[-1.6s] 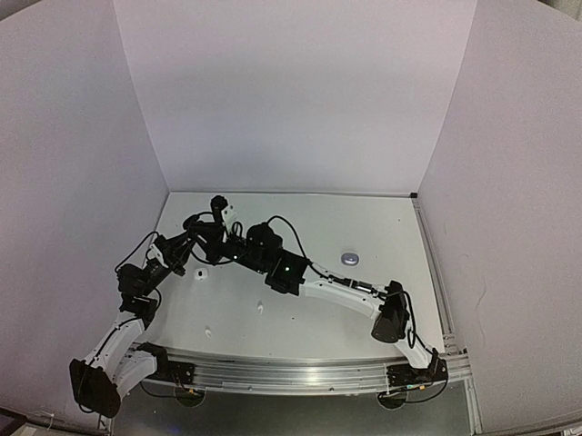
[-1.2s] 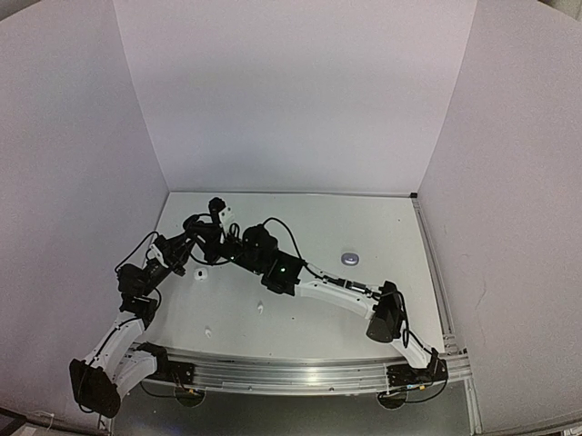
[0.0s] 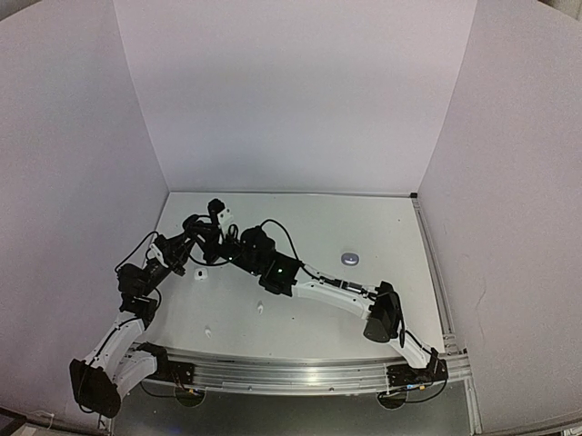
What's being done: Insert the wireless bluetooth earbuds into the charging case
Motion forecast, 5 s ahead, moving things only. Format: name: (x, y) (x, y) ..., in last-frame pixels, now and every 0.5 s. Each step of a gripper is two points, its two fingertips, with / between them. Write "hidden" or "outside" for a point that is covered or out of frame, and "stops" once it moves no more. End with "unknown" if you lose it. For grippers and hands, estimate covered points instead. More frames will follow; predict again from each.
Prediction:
black charging case: (192, 224) (191, 224) (191, 224) (193, 227) (197, 232) (200, 236) (202, 237) (200, 234) stops
left gripper: (188, 231)/(198, 235) (188, 231)/(198, 235) (187, 231)/(197, 234) (191, 233)/(200, 237) (194, 237)/(203, 241) (197, 241)/(205, 246) (199, 242)/(206, 246) (197, 239)/(205, 243) stops
right gripper: (191, 225)/(189, 229) (191, 226)/(189, 229) (191, 226)/(189, 230) (193, 228)/(191, 232) (194, 231)/(192, 234) (195, 233)/(193, 237) (196, 234)/(194, 237) (197, 230)/(195, 234) (255, 234)/(252, 237) (314, 306)/(310, 306) (315, 321)/(310, 321)

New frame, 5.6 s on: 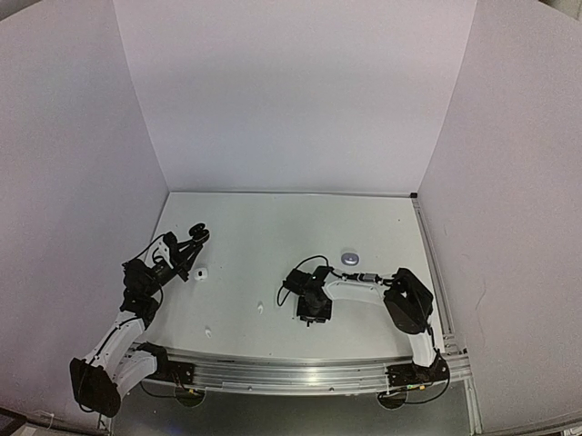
black earbud: (308, 323) (308, 323) (308, 323) (308, 323) hidden hidden (212, 211) hidden hidden hidden hidden
right gripper: (314, 321)/(305, 320) (314, 320)/(305, 319) (312, 321)/(306, 321) (303, 307)/(299, 307) (279, 263)/(276, 265) (239, 228)/(237, 231) (206, 213)/(205, 218) (195, 225)/(193, 228) (196, 232)/(194, 235) stops

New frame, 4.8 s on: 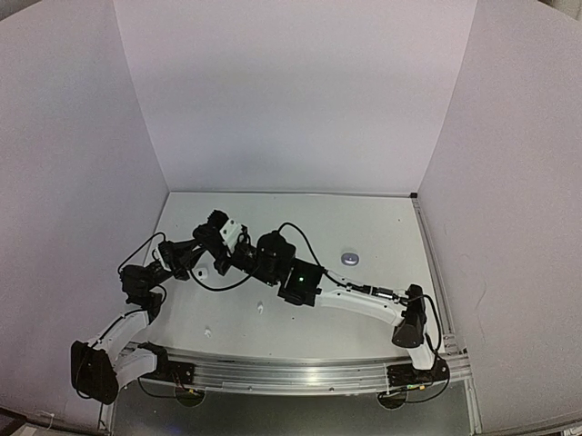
right gripper: (196, 232)/(195, 235) (197, 232)/(195, 236) (197, 234)/(195, 238) (197, 234)/(195, 238) (202, 237)/(200, 241) stops

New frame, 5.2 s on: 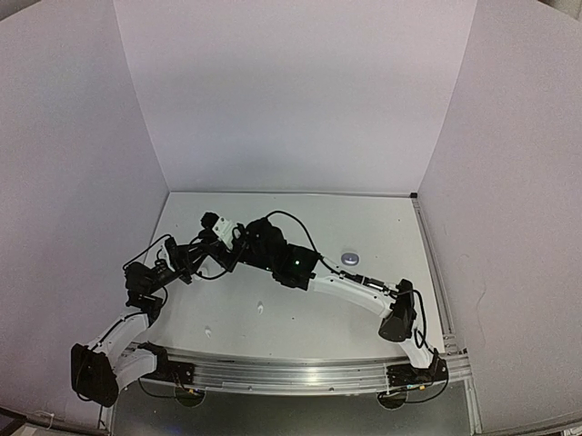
black charging case: (208, 239) (210, 241) (217, 248) (217, 247) (217, 247) (218, 250) (218, 250) (218, 251) (217, 251) (221, 252) (257, 256)
left gripper: (206, 243)/(213, 249) (208, 245)/(214, 251) (214, 251)/(218, 259) (214, 251)/(218, 259) (214, 250)/(219, 258) (215, 250)/(220, 259) (215, 251)/(219, 260) (214, 253)/(218, 261) (214, 253)/(218, 261) (212, 250)/(217, 263) (205, 246)/(216, 270)
right gripper: (202, 242)/(200, 246) (204, 235)/(203, 240) (218, 214)/(217, 218) (212, 232)/(212, 236) (210, 244)/(211, 248) (214, 246)/(215, 251) (218, 250)/(218, 258) (217, 248)/(218, 255) (216, 248)/(217, 255) (220, 249)/(222, 256) (258, 252)/(260, 258)

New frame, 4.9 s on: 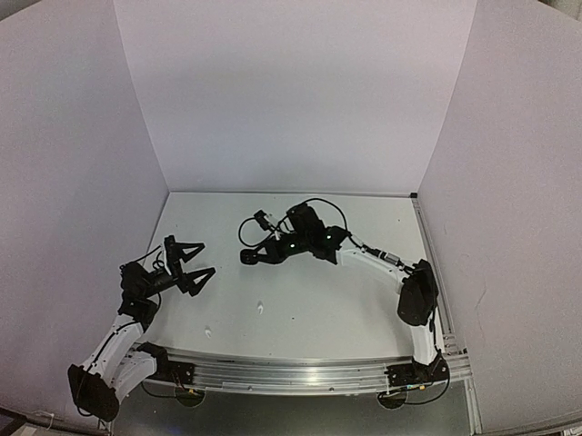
black charging case: (248, 257) (312, 250) (316, 259) (319, 259) (319, 259) (319, 259) (319, 259) (319, 259) (319, 259) (319, 259) hidden
white charging case: (201, 273) (201, 273) (201, 273) (201, 273) (201, 273) (201, 273) (201, 273) (201, 273) (205, 265) (210, 256) (214, 258)
left gripper: (205, 245)/(216, 270) (206, 249)/(219, 270) (211, 245)/(224, 263) (212, 245)/(225, 263) (212, 245)/(225, 263) (199, 247)/(213, 267) (191, 266)/(200, 284) (197, 267)/(201, 283) (203, 257)/(205, 273) (209, 245)/(210, 264) (214, 248)/(213, 265)
right gripper: (250, 253)/(252, 259) (312, 245)/(316, 251) (316, 254)/(320, 259) (316, 254)/(323, 259) (315, 251)/(322, 255) (300, 240)/(304, 243) (287, 242)/(290, 245) (283, 253)/(286, 256) (265, 246)/(267, 250) (243, 240)/(244, 243) (215, 250)/(216, 254)

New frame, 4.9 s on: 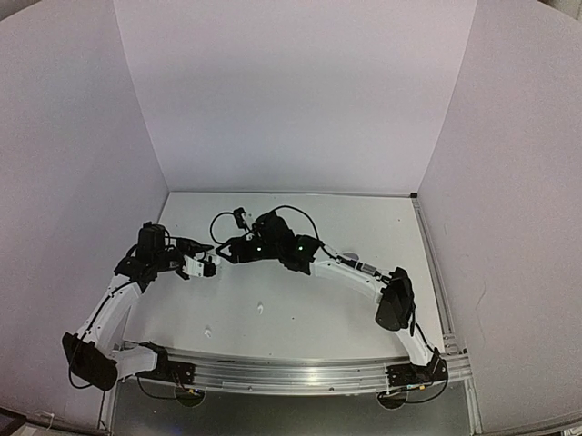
left gripper: (214, 248)/(213, 265) (215, 249)/(213, 265) (215, 241)/(214, 276) (214, 254)/(217, 287) (211, 260)/(217, 284) (210, 262)/(216, 281) (209, 261)/(216, 278) stops
right gripper: (216, 250)/(216, 253) (209, 253)/(212, 259) (213, 258)/(215, 264) (222, 261)/(224, 267) (216, 267)/(217, 272) (213, 269)/(214, 274) (211, 266)/(214, 272) (211, 264)/(214, 272) stops

